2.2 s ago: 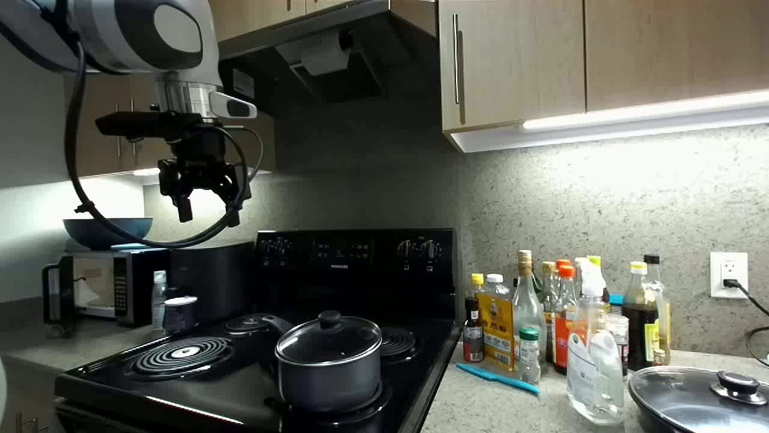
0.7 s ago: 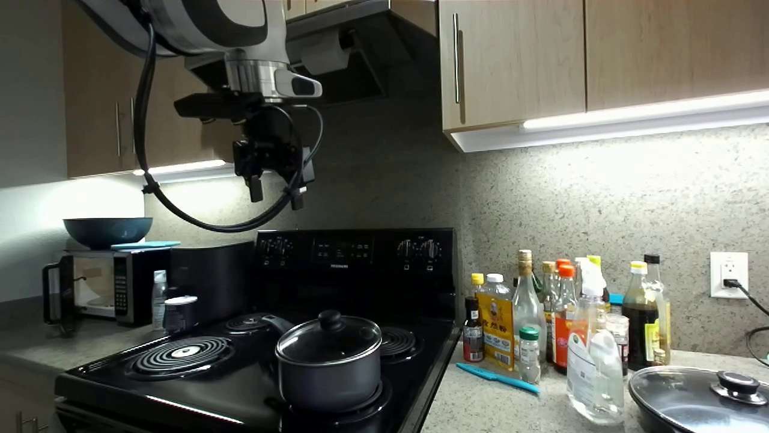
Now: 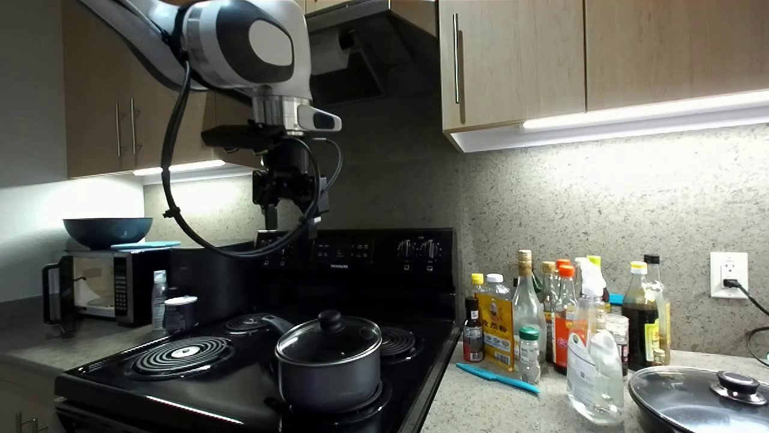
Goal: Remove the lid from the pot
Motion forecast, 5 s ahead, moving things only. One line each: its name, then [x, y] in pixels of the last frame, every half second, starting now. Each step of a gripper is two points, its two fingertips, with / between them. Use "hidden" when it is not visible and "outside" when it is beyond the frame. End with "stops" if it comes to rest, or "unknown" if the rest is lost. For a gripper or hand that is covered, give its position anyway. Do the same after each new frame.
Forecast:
gripper: [310, 238]/[274, 230] [320, 267]/[285, 258] [323, 273]/[289, 264] [335, 290]/[302, 279] [340, 297]/[307, 286] [339, 302]/[306, 291] [345, 316]/[312, 306] [349, 322]/[317, 311] [347, 326]/[313, 318] stops

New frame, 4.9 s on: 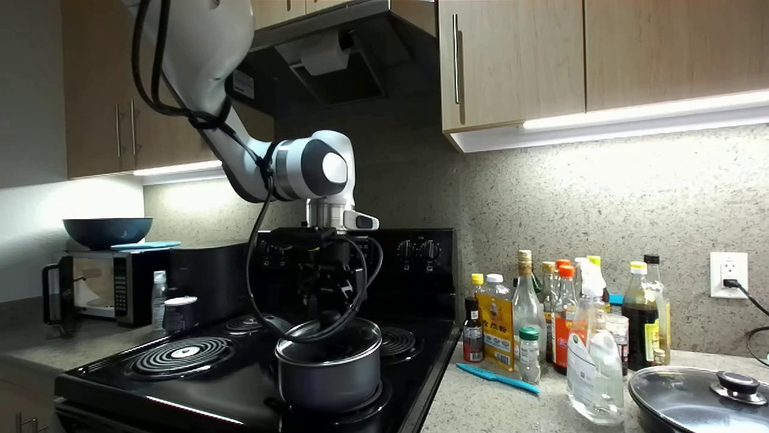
glass pot lid with black knob: [328, 338] [328, 338] [328, 338] [329, 339] [330, 342] [330, 340] [312, 311] [330, 299] [362, 295] [385, 301] [387, 306]
gripper: [348, 326]/[314, 319] [349, 325]/[316, 318] [350, 326]/[316, 318] [352, 325]/[318, 318] [342, 329]/[323, 325] [340, 328]/[323, 325] [319, 292]/[303, 287] [320, 292]/[303, 288] [369, 282]/[354, 275] [390, 289]/[377, 280] [393, 292]/[380, 284]

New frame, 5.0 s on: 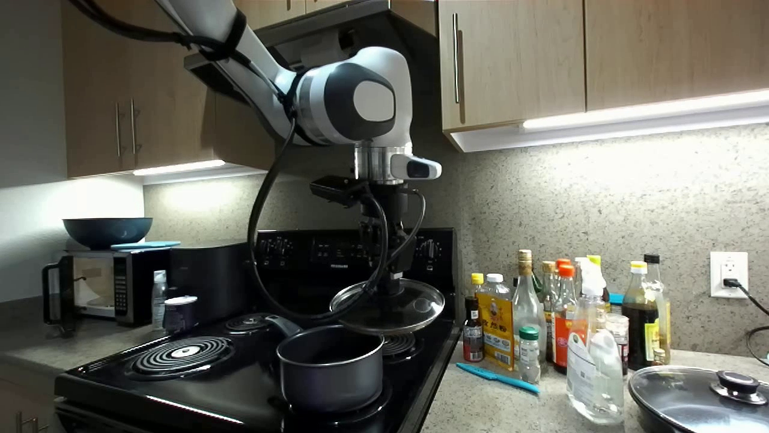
glass pot lid with black knob: [387, 306] [410, 320] [430, 336] [444, 354] [465, 371] [473, 384] [482, 396] [490, 406] [500, 411] [507, 410] [510, 414]
gripper: [393, 292]/[380, 284] [428, 313]/[416, 302] [432, 317]/[421, 306] [449, 343]/[437, 330] [465, 357]/[454, 343] [468, 366]/[457, 353] [485, 384]/[477, 371] [488, 392]/[480, 379] [502, 403]/[493, 390] [510, 400]/[502, 387] [510, 406]/[503, 392]

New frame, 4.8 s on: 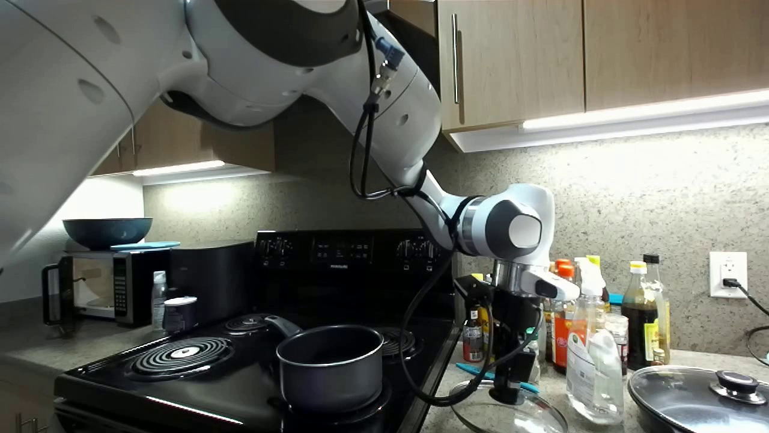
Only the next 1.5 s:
glass pot lid with black knob: [508, 410] [514, 420] [521, 417] [522, 418]
gripper: [510, 401]/[502, 388] [515, 412]/[507, 398] [525, 409]/[516, 395] [530, 404]/[516, 382]

